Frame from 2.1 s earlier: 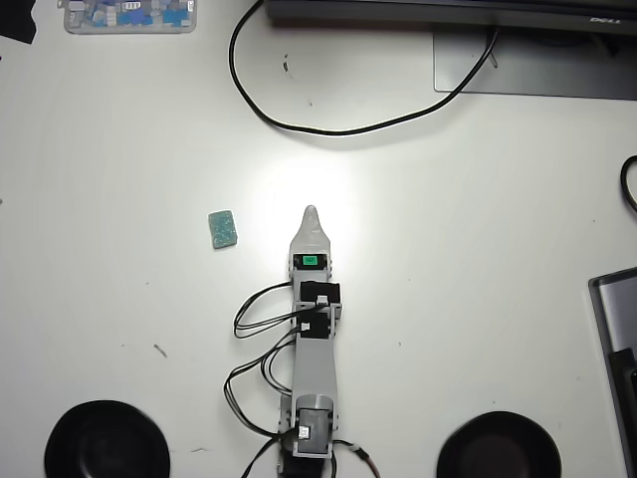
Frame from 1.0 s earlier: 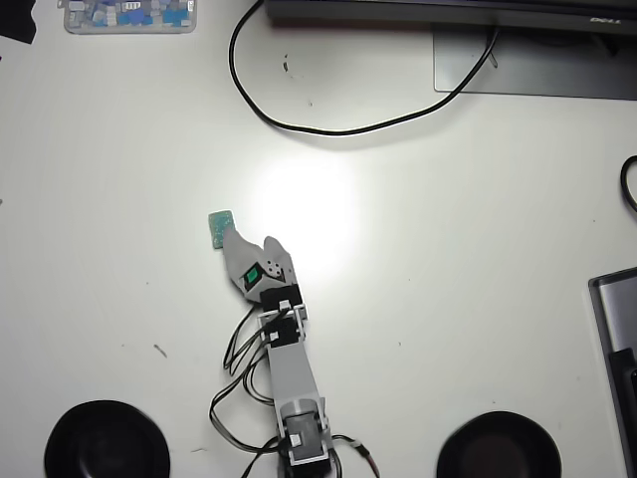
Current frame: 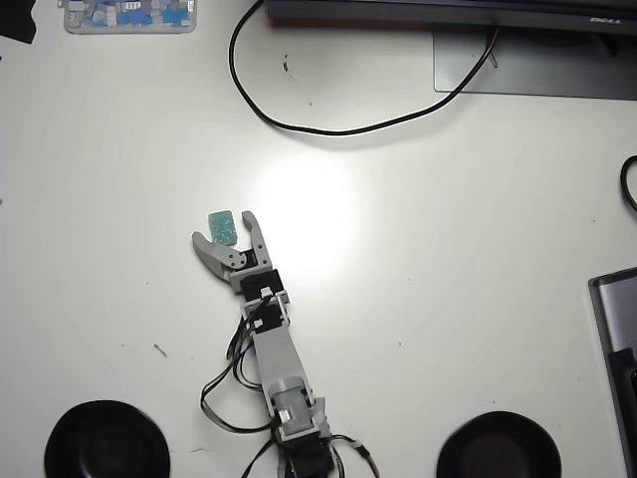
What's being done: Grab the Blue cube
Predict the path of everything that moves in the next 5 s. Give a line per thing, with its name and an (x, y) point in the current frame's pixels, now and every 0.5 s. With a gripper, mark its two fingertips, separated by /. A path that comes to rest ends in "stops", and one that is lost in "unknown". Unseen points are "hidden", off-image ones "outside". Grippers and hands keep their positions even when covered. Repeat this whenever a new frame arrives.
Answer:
blue cube: (223, 229) (223, 229) (223, 229) (221, 232) (218, 237) (207, 250) (160, 302) (138, 362) (123, 424) (113, 457) (113, 446)
gripper: (196, 234)/(246, 213) (195, 237)/(243, 214) (193, 239)/(240, 215) (196, 240)/(236, 219) (199, 241)/(232, 224) (192, 252)/(218, 238) (144, 306)/(169, 288) (126, 369)/(142, 347) (115, 435)/(120, 408) (106, 469)/(107, 436) (100, 455)/(107, 414)

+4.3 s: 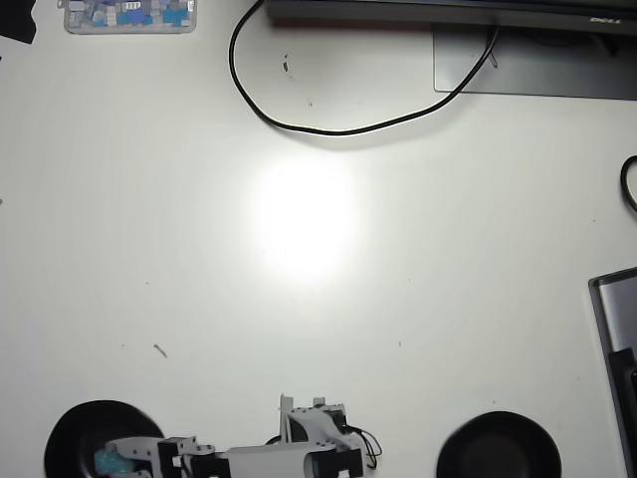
blue cube: (113, 461) (113, 450) (112, 439) (111, 428) (112, 435) stops
gripper: (108, 474)/(108, 445) (102, 461)/(107, 423) (96, 447)/(107, 401) (90, 434)/(107, 378) (117, 328)/(158, 302) (244, 230)/(259, 246) (297, 229)/(302, 237) (329, 226)/(329, 231) (338, 226)/(336, 231) (329, 227)/(327, 232) (312, 226)/(312, 231)

